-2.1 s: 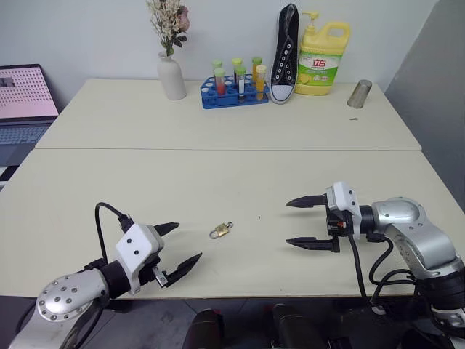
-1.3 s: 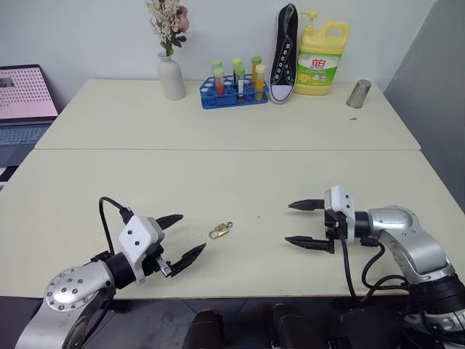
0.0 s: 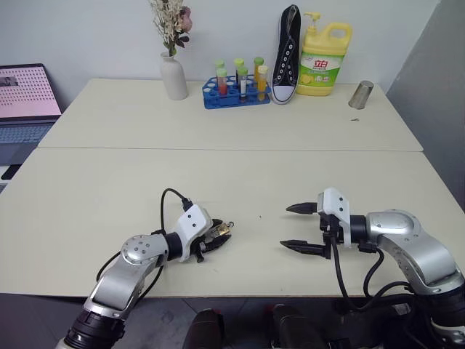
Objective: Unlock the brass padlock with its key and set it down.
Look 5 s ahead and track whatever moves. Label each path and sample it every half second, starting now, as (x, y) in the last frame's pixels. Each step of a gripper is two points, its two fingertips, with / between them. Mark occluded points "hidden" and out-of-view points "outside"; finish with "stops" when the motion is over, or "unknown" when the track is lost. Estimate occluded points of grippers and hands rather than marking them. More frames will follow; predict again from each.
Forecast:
brass padlock: (220, 231) (238, 221) (263, 211) (264, 213) stops
small silver key: (230, 225) (248, 218) (275, 211) (277, 214) stops
left gripper: (223, 221)/(232, 235) (243, 215)/(246, 225) (271, 204)/(270, 216) (274, 207)/(271, 217) stops
right gripper: (286, 209)/(280, 242) (297, 214)/(289, 245) (303, 211)/(292, 238) (287, 202)/(278, 223) (279, 204)/(274, 217) (276, 209)/(275, 212) (275, 212)/(274, 214) (273, 210)/(271, 217) (272, 206)/(267, 221) (270, 203)/(263, 225) (270, 206)/(264, 220)

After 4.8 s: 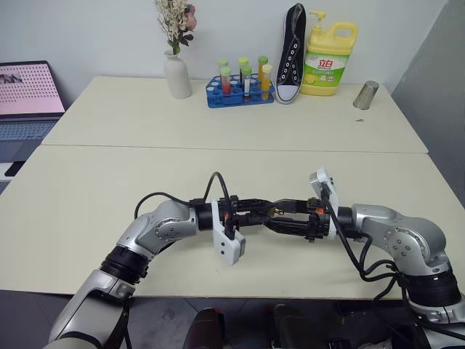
brass padlock: (267, 212) (268, 212) (267, 213) (270, 208) (275, 208) (275, 209) (275, 209) (276, 209) (276, 210) (278, 209) (278, 216)
left gripper: (275, 205)/(271, 217) (276, 206)/(271, 218) (275, 207)/(269, 221) (266, 200)/(263, 236) (242, 181)/(244, 187) (263, 197)/(262, 201) (269, 210)/(268, 213) (271, 210)/(270, 213) (273, 202)/(271, 205) (245, 206)/(246, 214) (245, 201)/(247, 236)
right gripper: (270, 204)/(262, 223) (270, 209)/(267, 215) (267, 211)/(265, 217) (270, 207)/(268, 212) (276, 207)/(275, 213) (275, 208)/(273, 214) (275, 208)/(274, 214) (276, 208)/(274, 214) (276, 209)/(274, 216) (279, 210)/(277, 216) (280, 217)/(279, 223)

